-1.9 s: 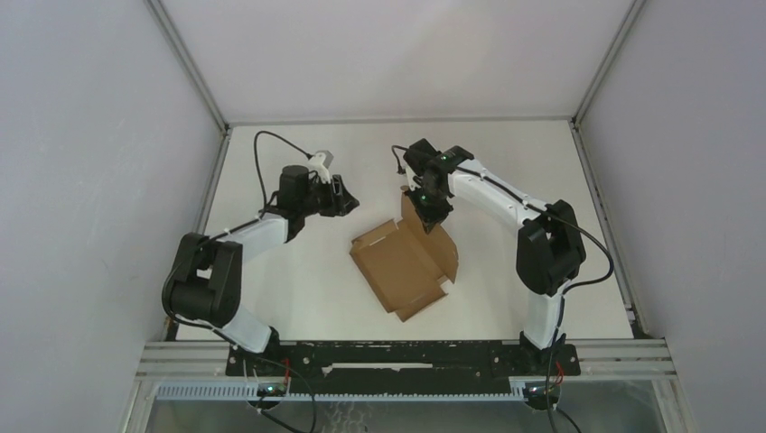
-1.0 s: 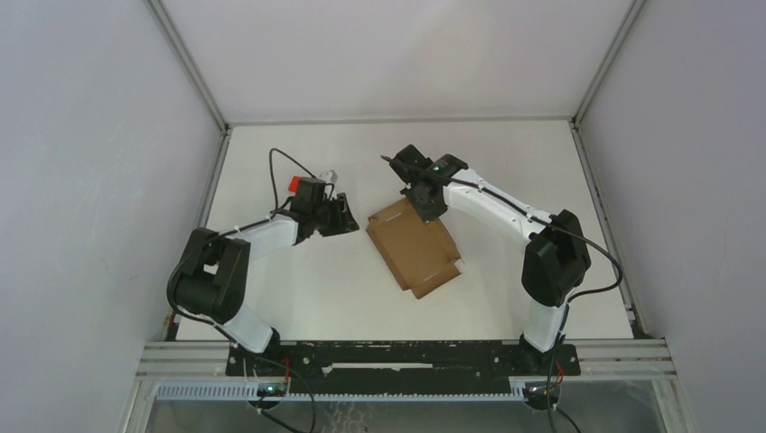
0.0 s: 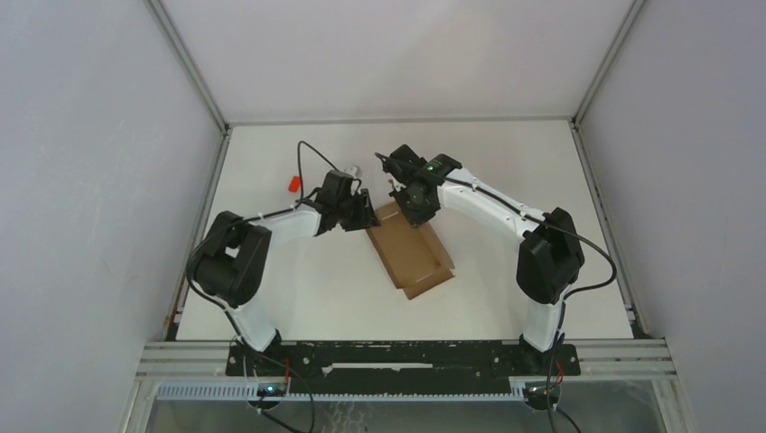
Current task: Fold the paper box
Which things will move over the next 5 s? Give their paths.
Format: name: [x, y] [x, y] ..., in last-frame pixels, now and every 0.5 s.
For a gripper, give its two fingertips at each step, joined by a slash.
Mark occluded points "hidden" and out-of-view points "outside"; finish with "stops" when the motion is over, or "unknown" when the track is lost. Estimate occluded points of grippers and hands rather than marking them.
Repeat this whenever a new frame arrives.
brown cardboard box: [410, 248] [412, 249] [412, 249] [414, 250] [416, 252] [417, 252] [418, 253] [419, 254] [419, 244] [420, 233] [426, 232]
robot's left gripper: [369, 225]/[379, 224] [372, 230]/[382, 229] [372, 229]/[382, 228] [373, 229]/[382, 229] [373, 229]/[382, 229] [373, 226]/[383, 226] [375, 221]/[385, 221] [370, 210]/[380, 208] [359, 210]/[367, 208] [359, 222]/[366, 220] [356, 225]/[363, 223]
robot's right gripper: [417, 225]/[417, 225] [419, 233]/[419, 233] [419, 232]/[419, 232] [433, 229]/[439, 227] [443, 230]/[443, 230] [444, 229]/[444, 229] [443, 227]/[443, 227] [444, 228]/[444, 228] [447, 226]/[447, 226] [444, 208]/[444, 208] [455, 218]/[455, 218]

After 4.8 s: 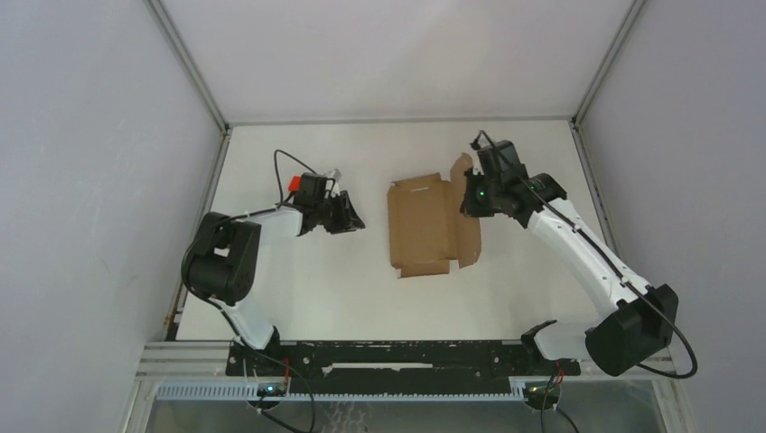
brown cardboard box: [434, 221] [407, 256] [413, 258] [413, 259] [404, 257] [387, 251] stops
robot's left gripper: [357, 227]/[363, 225] [353, 226]/[360, 224] [345, 223]/[352, 220] [335, 225]/[338, 224] [337, 237]/[337, 237] [344, 225]/[344, 225] [353, 212]/[353, 212] [360, 206]/[361, 205] [363, 208]/[366, 207] [363, 206]/[370, 204] [364, 202]/[372, 200]
robot's right gripper: [461, 211]/[461, 211] [436, 240]/[448, 244] [464, 221]/[487, 225] [431, 252]/[431, 252] [434, 277]/[434, 277] [401, 273]/[401, 273] [393, 268]/[393, 268] stops

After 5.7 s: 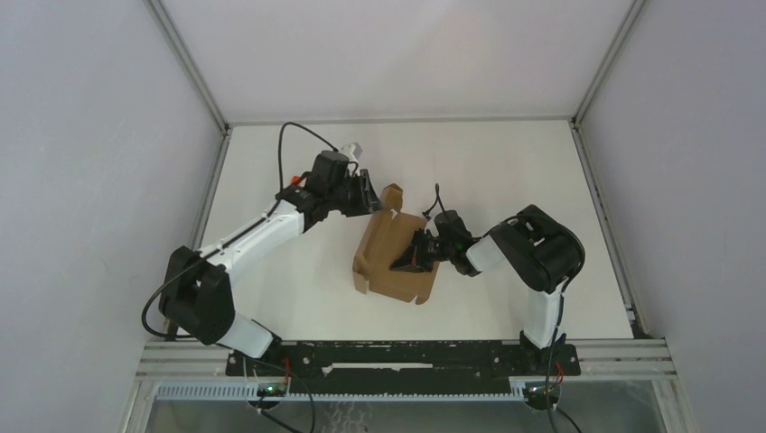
brown cardboard box: [394, 250] [397, 249] [400, 250] [402, 250] [402, 250] [402, 250] [402, 250] [403, 248] [402, 247] [401, 247] [425, 266]
robot's left gripper: [375, 208]/[383, 207] [374, 209]/[382, 208] [378, 208]/[386, 208] [379, 208]/[386, 208] [380, 208]/[388, 208] [381, 208]/[388, 209] [381, 208]/[388, 209] [381, 206]/[389, 207] [380, 204]/[387, 206] [374, 203]/[381, 205] [375, 224]/[381, 226]
robot's right gripper: [391, 267]/[391, 267] [398, 264]/[398, 264] [407, 242]/[408, 242] [432, 204]/[438, 206] [426, 197]/[432, 197] [410, 186]/[416, 184] [407, 197]/[412, 195] [412, 190]/[416, 189] [409, 185]/[412, 184] [404, 188]/[407, 188] [402, 181]/[404, 181]

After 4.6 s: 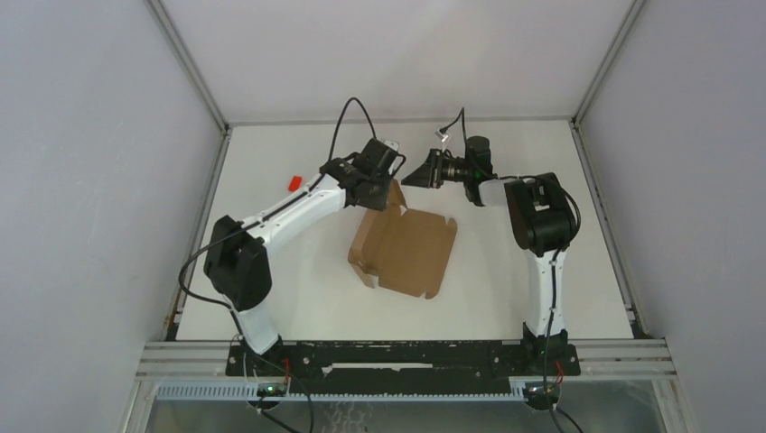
brown cardboard box: [401, 246] [425, 266] [424, 266] [425, 274] [424, 277] [417, 273] [392, 261] [377, 253] stops
robot's left gripper: [373, 204]/[381, 206] [375, 225]/[381, 227] [351, 228]/[357, 229] [342, 223]/[348, 223] [351, 224]/[358, 225] [357, 232]/[365, 231] [349, 215]/[357, 215] stops
robot's right gripper: [403, 181]/[405, 180] [403, 183]/[406, 184] [418, 199]/[424, 200] [442, 203]/[452, 203] [433, 271]/[439, 271] [433, 286]/[437, 286] [401, 272]/[405, 273] [388, 262]/[391, 263] [384, 259]/[387, 259] stops

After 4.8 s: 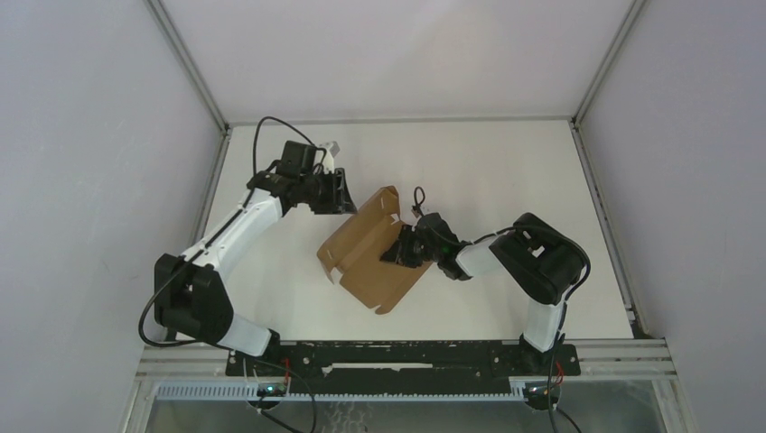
robot's right gripper: [382, 258]/[385, 259] [381, 257]/[384, 258] [378, 254]/[382, 255] [381, 257]/[386, 257] [381, 254]/[387, 254] [389, 255]/[396, 255] [395, 266]/[402, 267] stops

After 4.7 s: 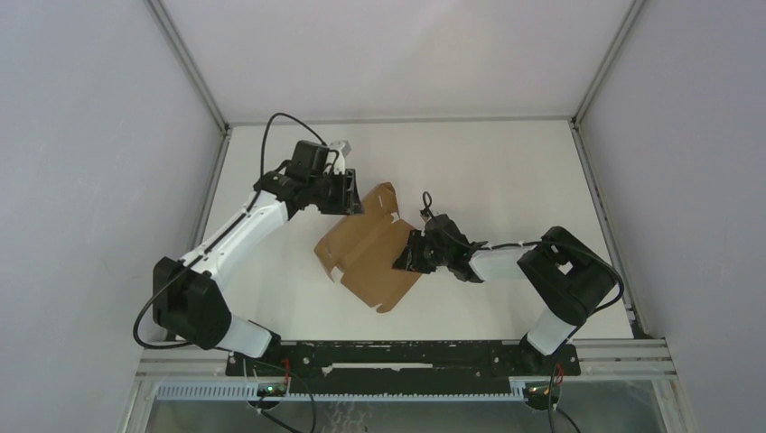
brown cardboard box: [372, 248] [376, 250] [379, 252] [382, 252] stops
robot's left gripper: [350, 210]/[363, 211] [354, 216]/[367, 217] [358, 221]/[370, 222] [360, 222]/[372, 224] [358, 223]/[371, 224] [360, 225]/[372, 227] stops
robot's right gripper: [394, 265]/[401, 266] [394, 264]/[401, 265] [393, 261]/[399, 262] [394, 262]/[401, 263] [419, 220]/[425, 222] [418, 204]/[421, 207] [412, 183]/[414, 187] [397, 182]/[399, 185] [389, 191]/[391, 193] [392, 200]/[393, 203] [388, 201]/[390, 203]

